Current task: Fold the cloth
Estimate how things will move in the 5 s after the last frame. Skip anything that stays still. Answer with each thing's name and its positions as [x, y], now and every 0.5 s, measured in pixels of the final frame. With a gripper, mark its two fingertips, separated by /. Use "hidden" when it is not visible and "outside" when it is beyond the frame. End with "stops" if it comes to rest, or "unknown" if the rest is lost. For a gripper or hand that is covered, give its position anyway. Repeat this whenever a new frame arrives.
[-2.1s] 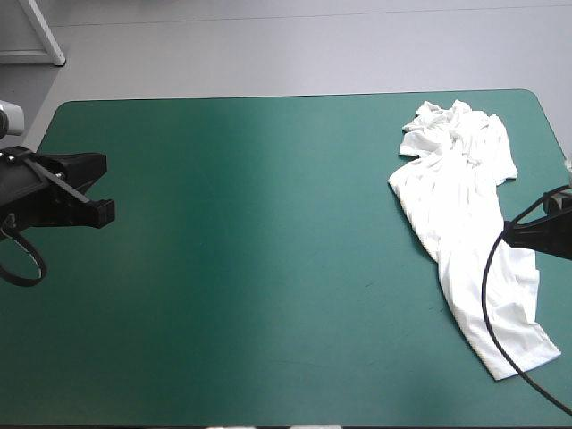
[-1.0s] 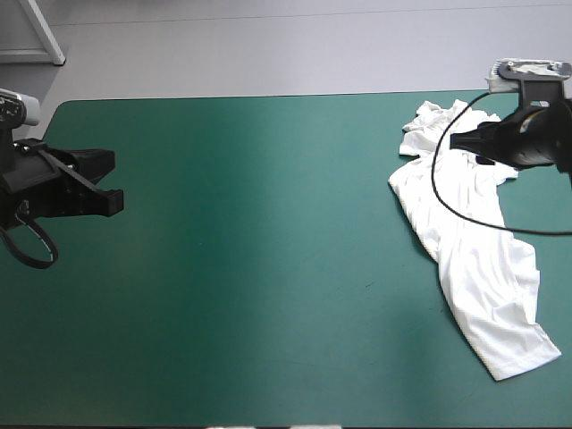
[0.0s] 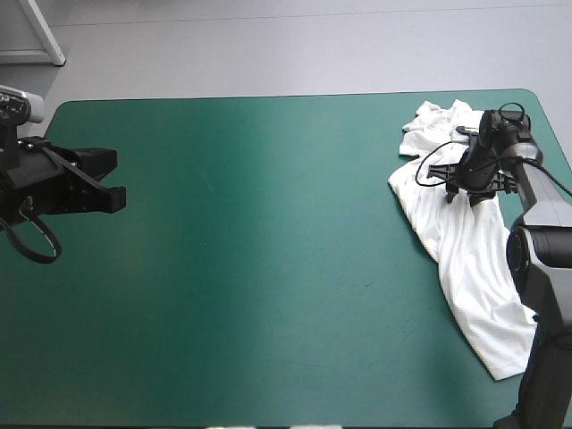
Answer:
white t-shirt: [472, 229] [387, 223] [301, 250] [291, 272] stops
left gripper: [115, 156]/[117, 162] [118, 155]/[120, 161] [119, 155]/[121, 161] [119, 155]/[121, 161] [119, 155]/[121, 161] [119, 155]/[121, 161] [122, 154]/[124, 160] [137, 156]/[143, 154] [151, 181]/[164, 157] [170, 207]/[180, 191] [189, 233]/[197, 225]
right gripper: [450, 200]/[473, 205] [335, 209]/[343, 212] [254, 254]/[259, 257] [242, 303]/[247, 305] [240, 294]/[249, 295] [270, 238]/[295, 233] [405, 145]/[428, 154] [477, 164]/[499, 161] [471, 167]/[494, 163] stops

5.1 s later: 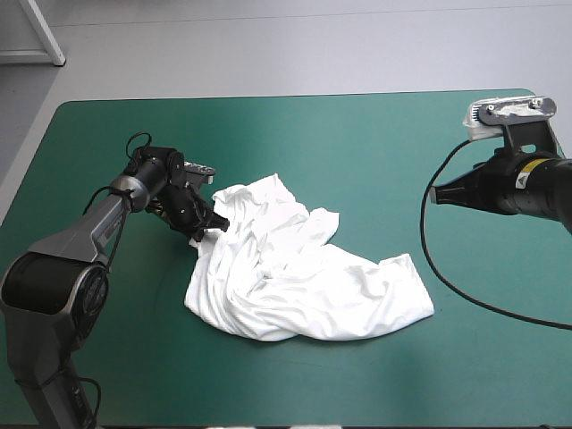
white t-shirt: [290, 273] [290, 273] [290, 273] [290, 273] [290, 273] [291, 260] [283, 211] [268, 149] [272, 206] [287, 253] [295, 264]
left gripper: [195, 240]/[202, 234] [195, 240]/[202, 235] [196, 240]/[201, 236] [196, 240]/[201, 237] [196, 240]/[201, 237] [197, 206]/[203, 203] [151, 120]/[156, 120] [72, 17]/[77, 22] [50, 1]/[55, 6] [115, 52]/[120, 57] [196, 137]/[201, 138]
right gripper: [475, 169]/[497, 164] [448, 213]/[470, 209] [422, 256]/[443, 254] [403, 288]/[420, 288] [410, 289]/[418, 290] [420, 248]/[425, 250] [466, 147]/[472, 147] [539, 25]/[544, 21] [570, 0]/[570, 1] [508, 62]/[510, 64] [427, 152]/[433, 154]

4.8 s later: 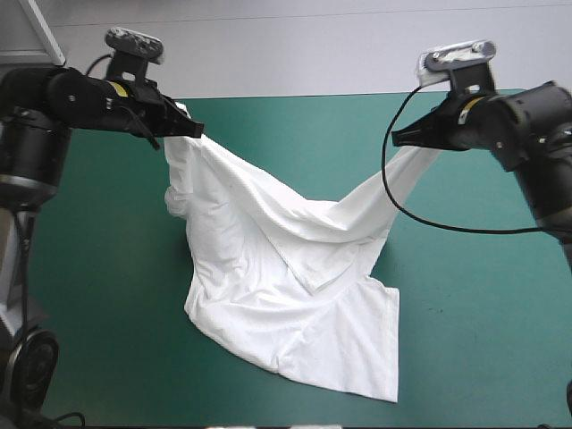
white t-shirt: [293, 256] [297, 272] stops
left gripper: [181, 113]/[185, 116] [212, 162]/[217, 160] [219, 167]/[225, 164] [219, 149]/[232, 142] [185, 96]/[202, 81] [141, 86]/[167, 81] [149, 193]/[169, 171] [162, 202]/[179, 183] [176, 200]/[189, 185] [178, 199]/[188, 190] [178, 198]/[184, 194]
right gripper: [431, 136]/[436, 138] [424, 169]/[429, 170] [431, 173]/[439, 174] [442, 158]/[460, 162] [469, 125]/[495, 133] [471, 155]/[502, 164] [468, 162]/[500, 171] [464, 161]/[496, 170] [461, 161]/[492, 170] [451, 185]/[480, 191] [433, 226]/[459, 231]

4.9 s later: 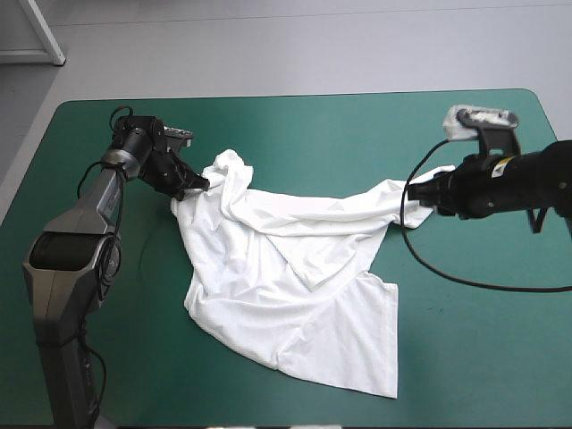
white t-shirt: [299, 271] [299, 271] [299, 271] [298, 271] [297, 229] [300, 183] [311, 147] [279, 186] [277, 225] [304, 242] [301, 250]
left gripper: [178, 198]/[184, 194] [179, 198]/[185, 194] [182, 197]/[188, 193] [183, 197]/[189, 193] [164, 133]/[168, 133] [135, 65]/[140, 68] [76, 0]/[82, 4] [44, 0]/[50, 2] [100, 4]/[107, 7] [175, 71]/[180, 74] [194, 117]/[199, 116]
right gripper: [441, 211]/[467, 215] [387, 320]/[407, 323] [372, 375]/[395, 391] [368, 381]/[374, 386] [380, 274]/[386, 278] [414, 150]/[420, 153] [516, 4]/[522, 6] [503, 2]/[510, 3] [478, 19]/[485, 22] [434, 107]/[440, 110] [421, 151]/[427, 153]

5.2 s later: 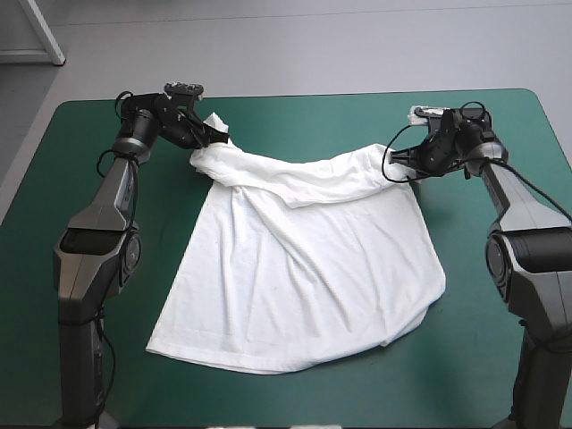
left gripper: [203, 139]/[208, 136] [208, 159]/[220, 143] [198, 128]/[213, 115] [151, 116]/[172, 96] [144, 226]/[166, 204] [156, 293]/[173, 270] [159, 330]/[171, 309] [161, 348]/[170, 333] [162, 346]/[167, 339] [164, 345]/[170, 339] [168, 323]/[173, 317]
right gripper: [415, 173]/[421, 174] [410, 157]/[432, 161] [416, 144]/[441, 147] [442, 143]/[470, 151] [457, 217]/[486, 225] [459, 243]/[487, 250] [450, 248]/[477, 253] [440, 259]/[466, 262] [429, 278]/[457, 278] [416, 299]/[437, 300] [414, 299]/[428, 299]

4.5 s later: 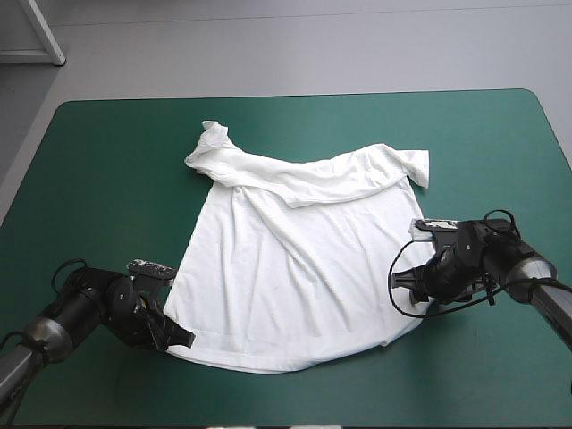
white t-shirt: [300, 254] [302, 252] [304, 250] [312, 236] [319, 222] [323, 204] [315, 162] [318, 106] [323, 142] [324, 168] [323, 234]
left gripper: [164, 345]/[170, 339] [168, 321]/[174, 315] [168, 291]/[173, 285] [123, 188]/[129, 184] [77, 85]/[84, 83] [67, 0]/[74, 0] [195, 0]/[202, 0] [218, 34]/[224, 34] [222, 143]/[227, 140] [204, 204]/[209, 199] [177, 292]/[183, 287]
right gripper: [415, 300]/[435, 301] [414, 298]/[427, 299] [418, 288]/[424, 289] [468, 186]/[475, 186] [518, 84]/[525, 84] [533, 0]/[540, 0] [411, 1]/[418, 2] [413, 39]/[419, 41] [408, 148]/[414, 149] [419, 218]/[425, 220] [451, 296]/[458, 297]

